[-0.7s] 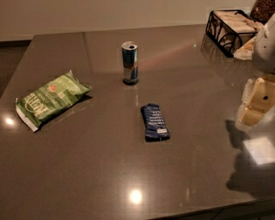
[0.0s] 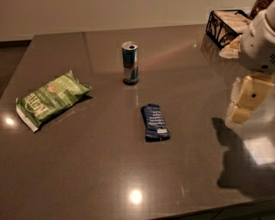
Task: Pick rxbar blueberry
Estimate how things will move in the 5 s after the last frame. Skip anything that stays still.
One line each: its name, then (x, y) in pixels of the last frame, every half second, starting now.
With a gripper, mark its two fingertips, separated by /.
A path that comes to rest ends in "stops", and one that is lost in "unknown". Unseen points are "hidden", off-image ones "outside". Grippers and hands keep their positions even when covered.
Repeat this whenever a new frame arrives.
dark blue snack bar: (155, 123) (155, 123) (155, 123) (155, 123) (155, 123) (155, 123) (155, 123) (155, 123) (154, 122) (153, 118) (154, 112)
robot gripper: (220, 55)/(229, 127) (192, 57)/(211, 127) (162, 68)/(195, 132) (135, 83)/(183, 139) (119, 97)/(176, 142) (118, 104)/(178, 140) (120, 110)/(182, 139) (130, 117)/(177, 137) (138, 119)/(170, 133) (144, 118)/(164, 128) (146, 111)/(164, 123)

